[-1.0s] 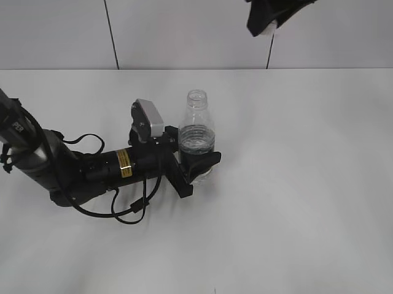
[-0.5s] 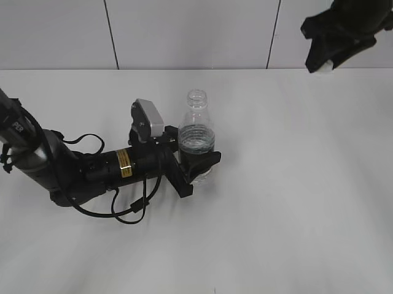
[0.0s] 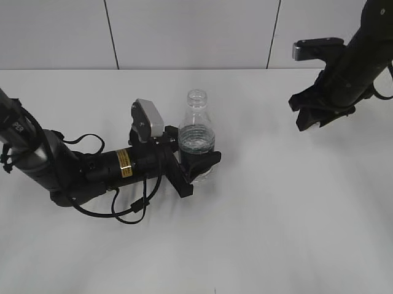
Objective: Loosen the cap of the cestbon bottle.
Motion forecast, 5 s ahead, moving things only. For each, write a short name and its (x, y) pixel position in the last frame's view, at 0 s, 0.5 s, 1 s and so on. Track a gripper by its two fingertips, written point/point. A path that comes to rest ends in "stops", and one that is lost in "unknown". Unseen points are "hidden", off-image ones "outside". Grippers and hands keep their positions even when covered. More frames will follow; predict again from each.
white bottle cap with green logo: (312, 123) (306, 148) (305, 150) stops
robot's left gripper: (208, 139)/(218, 154) (208, 139)/(218, 154) (208, 139)/(218, 154) (208, 139)/(218, 154) (205, 141)/(219, 160) (206, 127)/(221, 148) (209, 83)/(225, 103) (193, 13)/(216, 25) outside (9, 29)/(47, 25) outside
robot's right gripper: (302, 125)/(316, 122) (298, 151)/(311, 147) (296, 152)/(313, 148) (292, 158)/(321, 152) (294, 161)/(321, 155) (295, 162)/(322, 156) (295, 163)/(322, 157) (301, 136)/(329, 130) (317, 124)/(348, 118) (323, 119)/(355, 113) (324, 119)/(356, 113)

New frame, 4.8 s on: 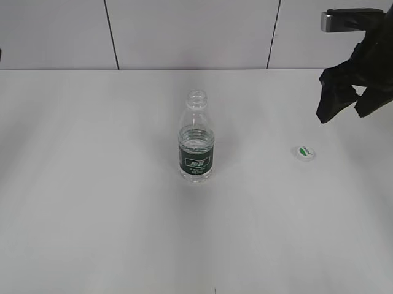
robot's right gripper: (324, 119)/(356, 113) (324, 120)/(357, 113) (324, 120)/(357, 113) (328, 112)/(361, 106) (337, 91)/(371, 84) (337, 90)/(372, 83) (347, 69)/(380, 61) (359, 64)/outside outside outside outside

